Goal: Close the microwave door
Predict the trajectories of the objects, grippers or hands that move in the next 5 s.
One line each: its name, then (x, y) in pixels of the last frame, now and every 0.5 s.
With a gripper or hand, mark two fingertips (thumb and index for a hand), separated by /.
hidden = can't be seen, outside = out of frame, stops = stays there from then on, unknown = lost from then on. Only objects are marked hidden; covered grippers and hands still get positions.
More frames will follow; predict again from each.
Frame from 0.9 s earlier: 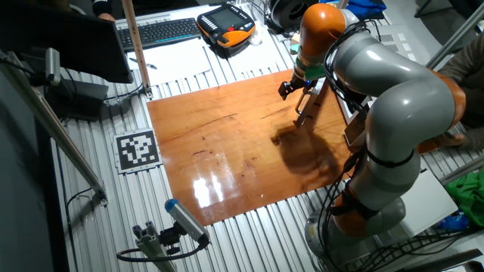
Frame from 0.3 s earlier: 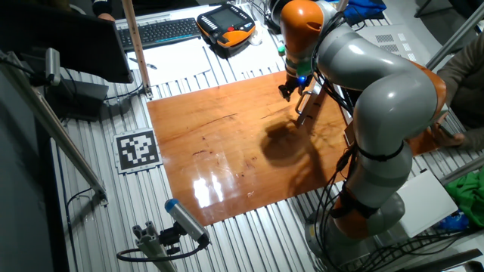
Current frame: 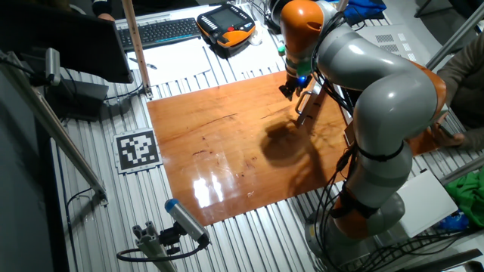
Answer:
microwave door with handle: (312, 97) (312, 97) (312, 97) (312, 97) (312, 97) (313, 98) (323, 100) (329, 100) (338, 102) (346, 102) (348, 102)
human hand on the right: (438, 125)/(432, 131) (438, 125)/(431, 131) (438, 125)/(431, 131) (438, 125)/(430, 131) (437, 125)/(429, 131) (438, 126)/(430, 131) (439, 128)/(432, 133) (443, 132)/(435, 137) (446, 134)/(437, 139) stops
gripper: (289, 98)/(297, 94) (292, 97)/(294, 96) (293, 96)/(293, 96) (293, 97)/(293, 97) (293, 97)/(293, 97) (302, 96)/(302, 96) (314, 94)/(314, 94) (327, 91)/(327, 91) (340, 90)/(340, 90) (353, 91)/(353, 91) (352, 89)/(352, 89)

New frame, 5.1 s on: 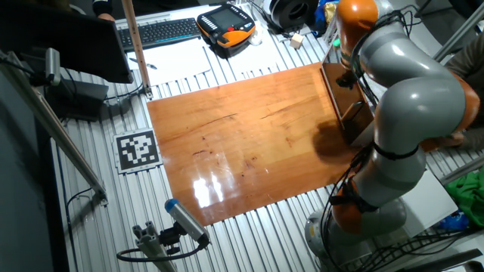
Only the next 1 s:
gripper: (347, 87)/(347, 87) (333, 84)/(333, 84) (324, 91)/(324, 91)

